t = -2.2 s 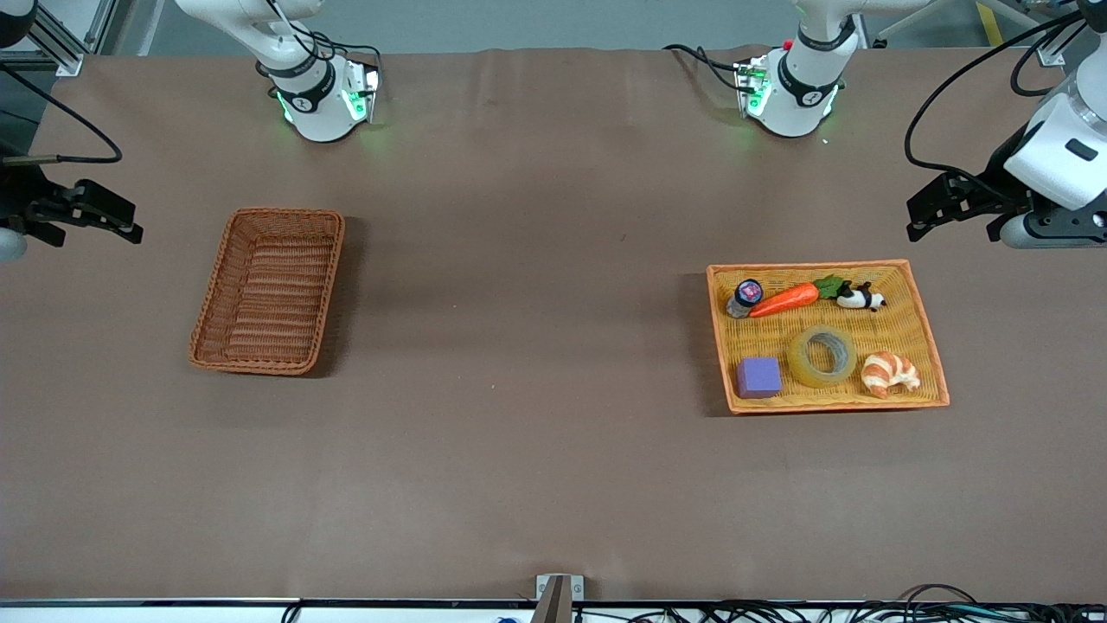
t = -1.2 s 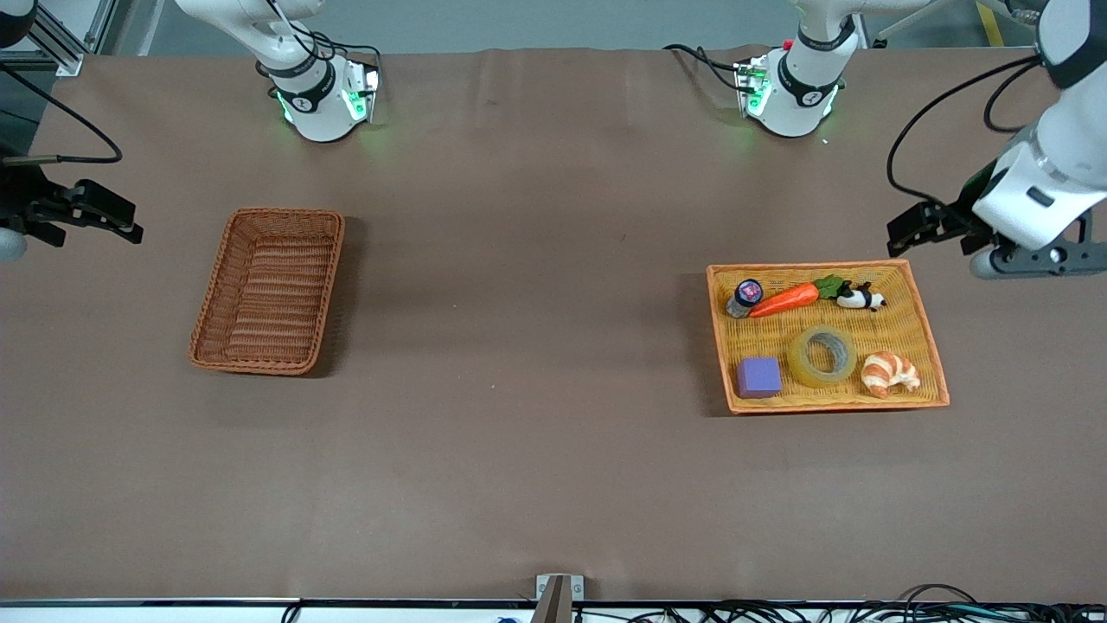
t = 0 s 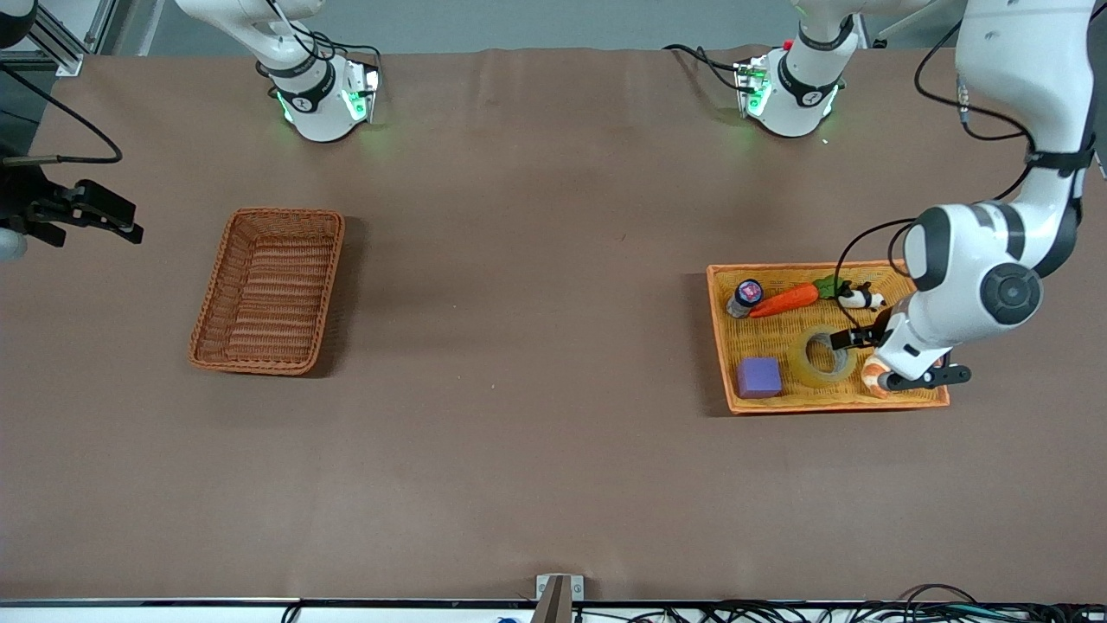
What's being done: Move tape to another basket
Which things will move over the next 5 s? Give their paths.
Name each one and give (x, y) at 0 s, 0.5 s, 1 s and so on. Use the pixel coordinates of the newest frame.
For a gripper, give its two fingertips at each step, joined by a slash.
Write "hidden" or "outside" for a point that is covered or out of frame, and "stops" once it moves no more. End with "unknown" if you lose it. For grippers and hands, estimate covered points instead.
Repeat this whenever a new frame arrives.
yellow tape roll: (822, 356) (822, 356) (826, 354) (825, 350) (729, 337) (603, 314) (541, 307) (528, 315) (515, 323) stops
robot's left gripper: (836, 345)/(883, 339) (826, 351)/(869, 345) (838, 350)/(849, 348) (854, 341)/(865, 340) (754, 337)/(765, 337) (616, 310)/(627, 309) (533, 307)/(543, 307) (520, 318)/(541, 318) (540, 317)/(590, 315) (675, 334)/(734, 331) (802, 318)/(867, 312)
robot's right gripper: (66, 240)/(138, 237) (66, 240)/(138, 237) (71, 241)/(141, 238) (53, 242)/(124, 236) (52, 243)/(124, 238) (51, 243)/(123, 238) (49, 243)/(121, 238) (47, 243)/(119, 238) (148, 272)/(215, 263) (364, 318)/(420, 305) (464, 318)/(511, 308)

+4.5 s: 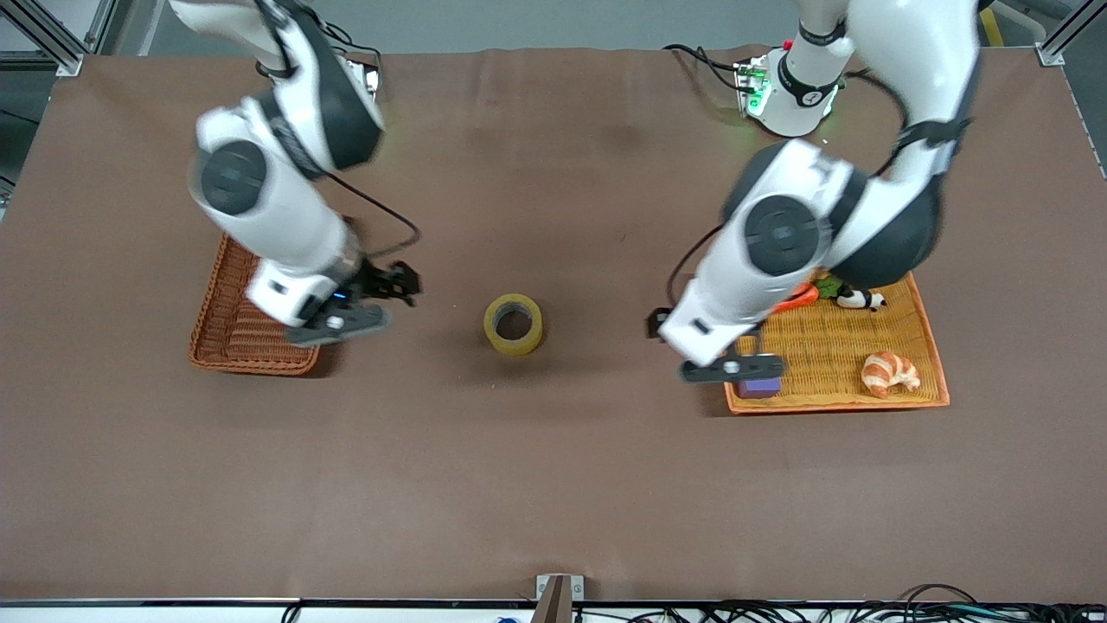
yellow tape roll: (514, 324) (514, 324) (514, 324) (514, 324) (512, 324) (437, 324) (328, 313) (278, 298) (261, 290) (267, 292) (269, 294)
robot's left gripper: (664, 334)/(722, 331) (792, 321)/(857, 315) (877, 282)/(944, 278) (882, 251)/(949, 252) (894, 252)/(964, 252) stops
robot's right gripper: (351, 314)/(408, 302) (460, 318)/(508, 308) (475, 329)/(520, 320) (480, 331)/(515, 324) (489, 330)/(499, 328) (423, 333)/(435, 332) (277, 313)/(290, 312) (251, 299)/(262, 298) (232, 294)/(242, 293) (232, 298)/(255, 296) (165, 303)/(217, 302)

